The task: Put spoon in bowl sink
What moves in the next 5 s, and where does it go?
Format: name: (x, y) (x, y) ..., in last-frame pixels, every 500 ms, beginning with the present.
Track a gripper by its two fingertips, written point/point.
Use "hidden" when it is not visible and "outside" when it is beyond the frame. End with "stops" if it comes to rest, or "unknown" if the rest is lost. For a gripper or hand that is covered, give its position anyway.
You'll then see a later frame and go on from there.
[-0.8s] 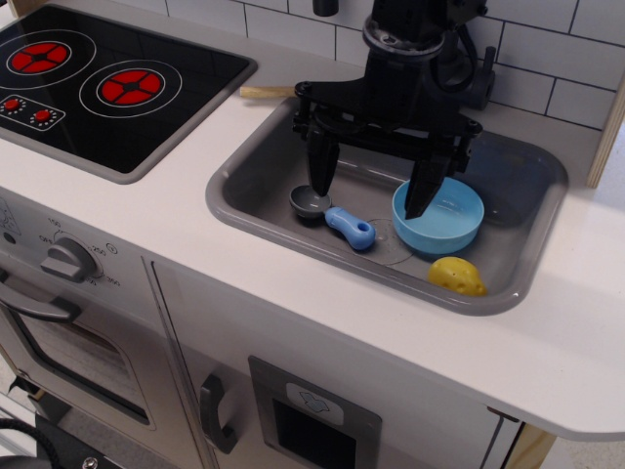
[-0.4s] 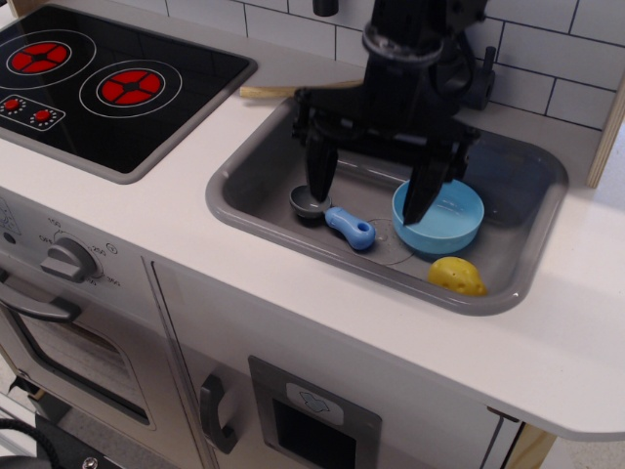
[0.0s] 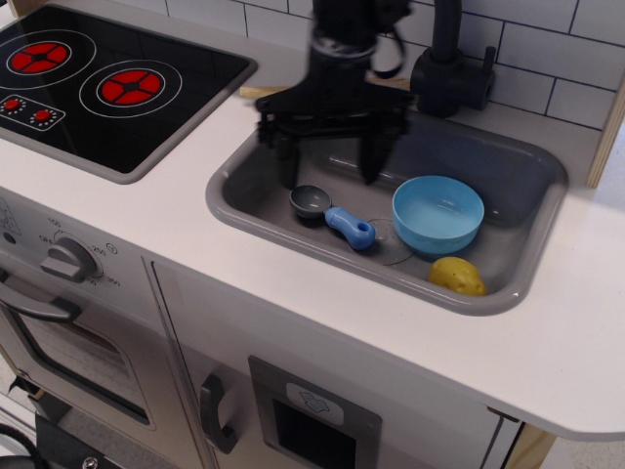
gray spoon with blue handle: (333, 217) (333, 217) (333, 217) (328, 219) (320, 222) (328, 204) (373, 174) (441, 185) (457, 196) (464, 211) (459, 219)
black robot gripper: (288, 189)/(369, 184) (291, 209)/(364, 198) (293, 228)/(359, 211) (299, 238)/(349, 222) (308, 240)/(337, 231) (314, 223)/(344, 213) (357, 196)/(389, 184) (425, 207)/(456, 194) (444, 215)/(473, 201) (438, 226)/(479, 210) (428, 212)/(484, 192)

